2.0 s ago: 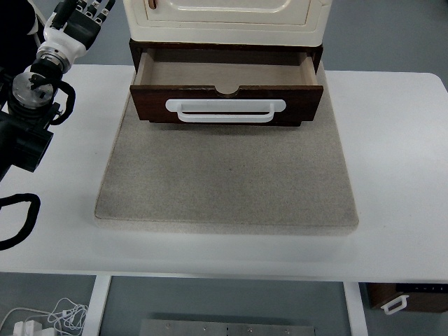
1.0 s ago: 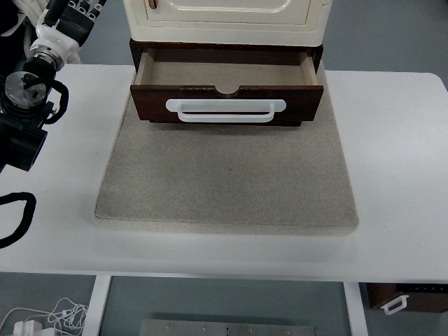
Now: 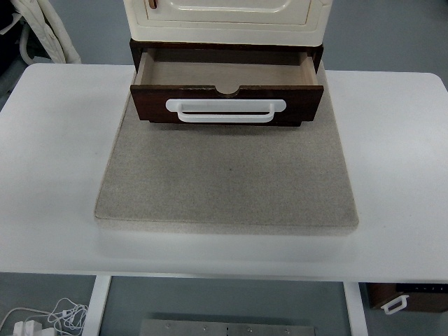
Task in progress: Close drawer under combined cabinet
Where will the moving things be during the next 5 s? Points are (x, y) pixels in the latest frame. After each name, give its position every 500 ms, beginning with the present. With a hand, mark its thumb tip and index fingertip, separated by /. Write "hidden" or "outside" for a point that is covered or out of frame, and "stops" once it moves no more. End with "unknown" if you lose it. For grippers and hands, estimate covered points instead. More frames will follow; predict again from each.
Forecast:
black and white robot hand: outside outside outside (239, 122)/(294, 33) (211, 184)/(267, 121) (192, 225)/(246, 184) (204, 192)/(249, 156) (209, 174)/(248, 138) (210, 160)/(245, 124) (206, 151)/(238, 114) (202, 141)/(231, 105)

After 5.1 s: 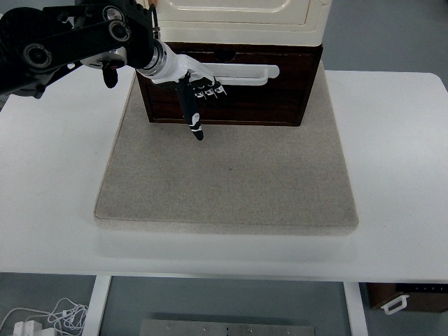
black and white robot hand: (201, 139)/(230, 103) (204, 139)/(234, 101) (241, 134)/(279, 93) (295, 10)/(329, 0) outside outside outside outside (48, 0)/(63, 0) (78, 0)/(92, 0) (87, 0)/(101, 0)

